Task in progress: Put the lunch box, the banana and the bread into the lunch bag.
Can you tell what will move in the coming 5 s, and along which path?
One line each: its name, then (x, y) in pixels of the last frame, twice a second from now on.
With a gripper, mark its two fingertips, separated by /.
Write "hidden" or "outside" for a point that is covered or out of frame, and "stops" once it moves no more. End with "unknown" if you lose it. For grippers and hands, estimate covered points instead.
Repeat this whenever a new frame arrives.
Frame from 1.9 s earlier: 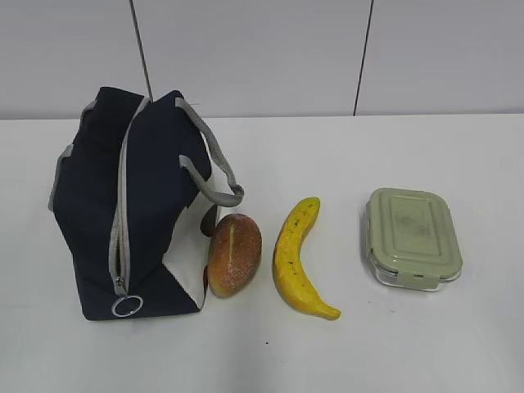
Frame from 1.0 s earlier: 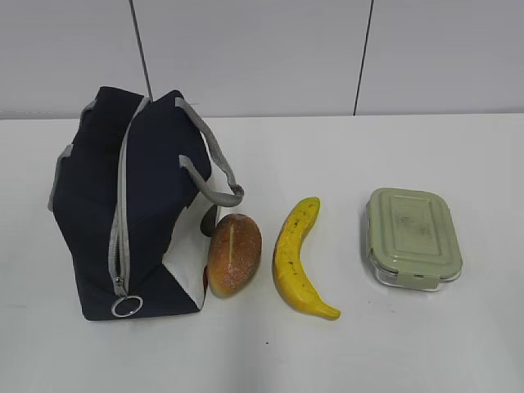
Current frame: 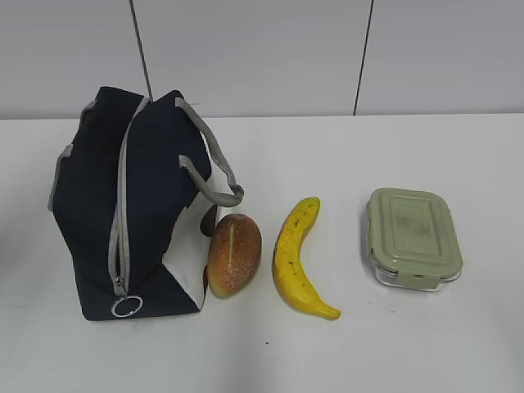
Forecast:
robot's left gripper: outside outside/(1, 100) (57, 113)/(89, 105) (77, 144)/(111, 136) (98, 131)/(99, 131) (105, 128)/(105, 128) stops
robot's right gripper: outside outside outside outside outside outside outside outside outside (456, 225)/(511, 230) (458, 214)/(506, 230)

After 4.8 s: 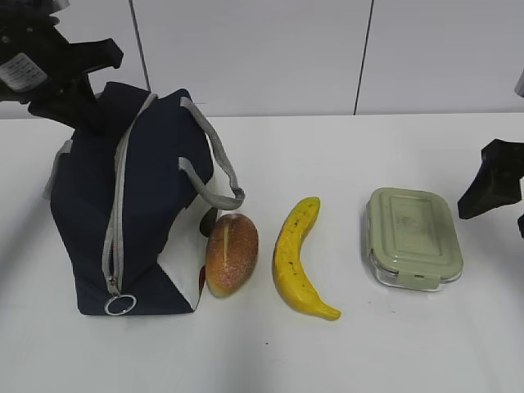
navy lunch bag: (137, 201) (137, 201) (136, 201) (136, 201) (136, 201) (136, 202) (135, 202) (135, 202) (135, 202) (150, 198) (165, 193)
green-lidded lunch box: (413, 239) (413, 239) (413, 239) (413, 239) (409, 239) (401, 240) (396, 240) (388, 239) (384, 236) (375, 178) (316, 79)
robot's left gripper: (105, 129)/(105, 129) (105, 129)/(105, 129) (105, 130)/(105, 130) (105, 131)/(105, 131) (105, 131)/(105, 131) (104, 132)/(104, 132) (104, 133)/(104, 133) (104, 133)/(104, 133) (104, 133)/(104, 133) (115, 132)/(115, 132) (148, 114)/(148, 114)
robot's right gripper: (462, 215)/(514, 228) (441, 227)/(482, 245) (425, 233)/(461, 250) (418, 232)/(450, 248) (419, 232)/(444, 246) (421, 233)/(439, 243) (407, 234)/(431, 248) (398, 236)/(421, 252) (399, 234)/(415, 248) (391, 173)/(404, 187) (360, 54)/(368, 79)

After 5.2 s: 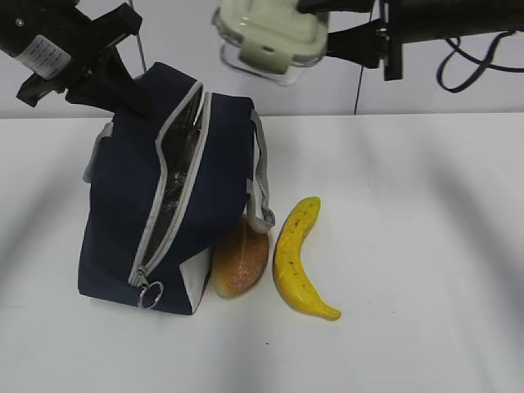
navy lunch bag: (167, 191) (169, 193) (168, 194) (168, 194) (168, 195) (168, 195) (168, 195) (167, 193) (160, 194) stops
green-lidded lunch box: (271, 34) (241, 115) (223, 141) (205, 165) (187, 188) (178, 195) (174, 210) (168, 213) (160, 214) stops
robot's left gripper: (148, 112)/(148, 112) (148, 111)/(148, 111) (149, 110)/(149, 110) (150, 108)/(150, 108) (151, 108)/(151, 108) (150, 109)/(150, 109) (148, 113)/(148, 113) (143, 119)/(143, 119) (137, 124)/(137, 124) (133, 129)/(133, 129) (133, 129)/(133, 129)
robot's right gripper: (296, 15)/(304, 46) (257, 104)/(276, 123) (235, 149)/(256, 168) (194, 132)/(217, 151) (197, 180)/(218, 196) (186, 191)/(208, 207) (173, 188)/(203, 210) (194, 127)/(230, 143) (263, 195)/(301, 204) (296, 252)/(335, 256) (282, 285)/(318, 284)

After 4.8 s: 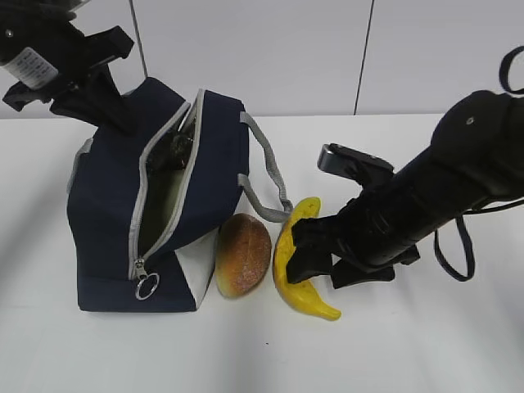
yellow banana: (298, 260) (298, 260) (298, 260) (319, 239) (346, 211) (319, 156) (233, 170) (148, 184) (147, 188) (149, 191) (152, 195)
robot's right gripper: (289, 278)/(326, 280) (282, 284)/(317, 280) (270, 283)/(303, 278) (278, 291)/(307, 286) (308, 261)/(329, 257) (267, 137)/(287, 137) (149, 181)/(172, 187) (127, 179)/(150, 192) (145, 164)/(169, 176) (145, 154)/(172, 169) (151, 166)/(193, 183)

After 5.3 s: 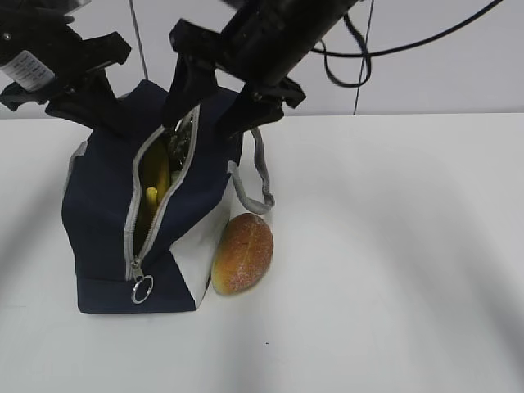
brown bread roll: (242, 254) (242, 254) (242, 254) (242, 254) (242, 254) (241, 252) (240, 250) (279, 218) (313, 154) (247, 87) (183, 140)
robot's right gripper: (170, 123)/(213, 137) (235, 113)/(281, 117) (315, 217)/(360, 213) (296, 280)/(340, 281) (237, 245)/(286, 257) (219, 242)/(265, 253) (224, 249)/(262, 258) (253, 235)/(279, 242) (317, 159)/(342, 168) (232, 73)/(255, 94) (178, 132)/(204, 152)

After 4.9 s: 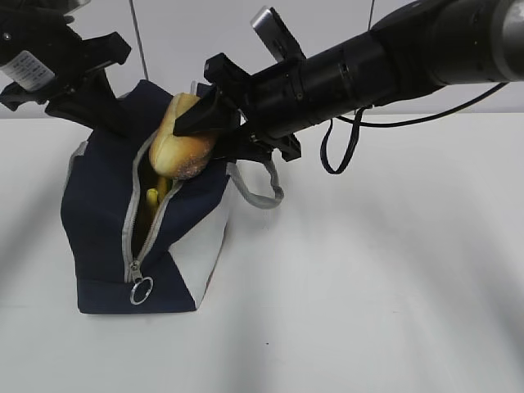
navy lunch bag: (151, 196) (151, 196) (152, 196) (152, 195) (153, 195) (207, 185) (278, 168) (285, 180) stops
yellow banana: (152, 191) (152, 194) (152, 195) (153, 196) (153, 196) hidden hidden (285, 166) (286, 170) stops
brown bread roll: (184, 137) (177, 149) (171, 170) (172, 169) (173, 169) (221, 167) (282, 154) (295, 164) hidden hidden hidden
robot's left gripper: (128, 131)/(128, 131) (128, 132)/(128, 132) (127, 129)/(127, 129) (127, 128)/(127, 128) (126, 128)/(126, 128) (187, 112)/(187, 112) (254, 93)/(254, 93) (262, 111)/(262, 111) (227, 104)/(261, 87) (193, 104)/(229, 94) (204, 102)/(241, 96)
robot's right gripper: (181, 130)/(206, 149) (160, 123)/(199, 154) (194, 99)/(223, 131) (224, 137)/(258, 153) (215, 156)/(232, 164) (249, 149)/(250, 149) (316, 119)/(316, 119) (324, 133)/(327, 133) (310, 113)/(338, 115) (340, 118)/(372, 120) (397, 193)/(430, 187)

